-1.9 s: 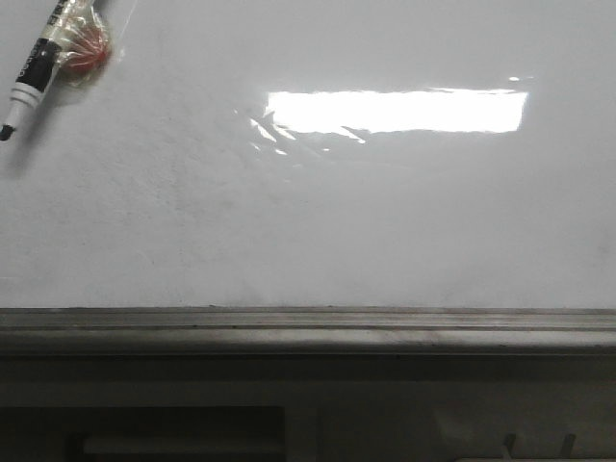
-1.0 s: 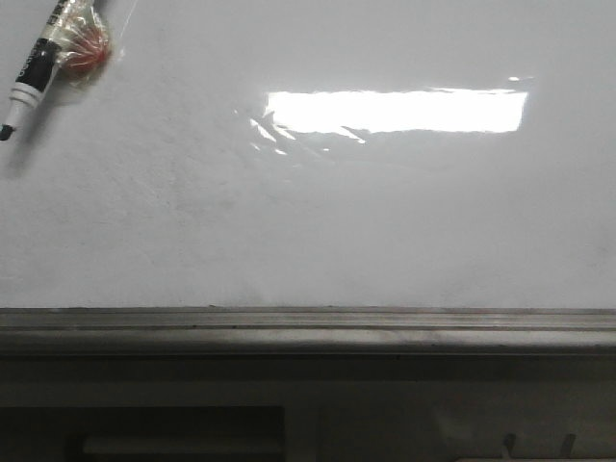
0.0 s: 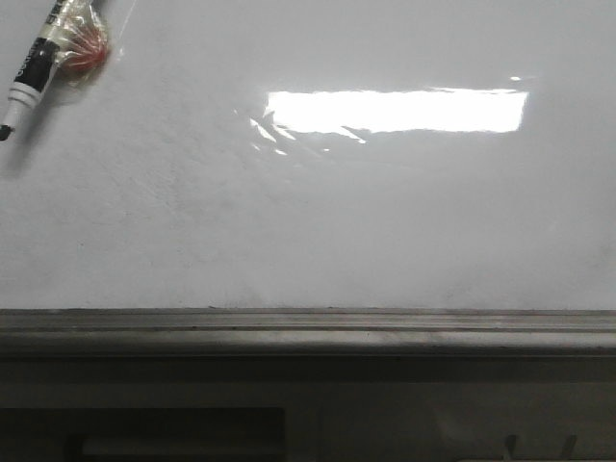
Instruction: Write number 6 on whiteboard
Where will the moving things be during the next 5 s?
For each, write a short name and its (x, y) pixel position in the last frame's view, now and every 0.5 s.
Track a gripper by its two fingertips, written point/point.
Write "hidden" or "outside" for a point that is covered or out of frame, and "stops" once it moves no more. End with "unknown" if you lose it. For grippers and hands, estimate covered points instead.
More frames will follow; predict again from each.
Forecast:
black whiteboard marker with taped red magnet: (48, 56) (48, 56) (48, 56) (68, 58) (99, 83) (234, 109) (298, 94) (301, 96) (323, 43) (355, 11) (392, 67)
left gripper: outside outside (32, 29)/(3, 89) (89, 56)/(60, 81) (94, 115)/(73, 110) (209, 165)/(187, 142) (281, 142)/(252, 125) (279, 148)/(250, 133) outside outside outside
right gripper: outside outside outside outside outside (516, 12)/(526, 49) (357, 15)/(373, 65) (312, 60)/(348, 90) outside outside (418, 73)/(449, 89)

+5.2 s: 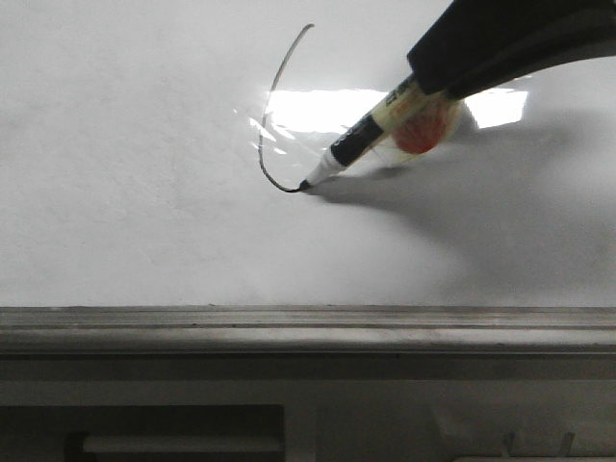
black whiteboard marker with taped red magnet: (406, 108) (374, 60) (346, 22) (336, 26) (325, 31) (282, 26) (240, 20) (70, 25) (106, 56) (110, 62) (107, 62)
left gripper: outside outside outside outside (302, 62)/(279, 50) (274, 48)/(251, 37) (246, 34)/(223, 24) (102, 25)/(73, 23) (131, 94)/(102, 89) outside outside

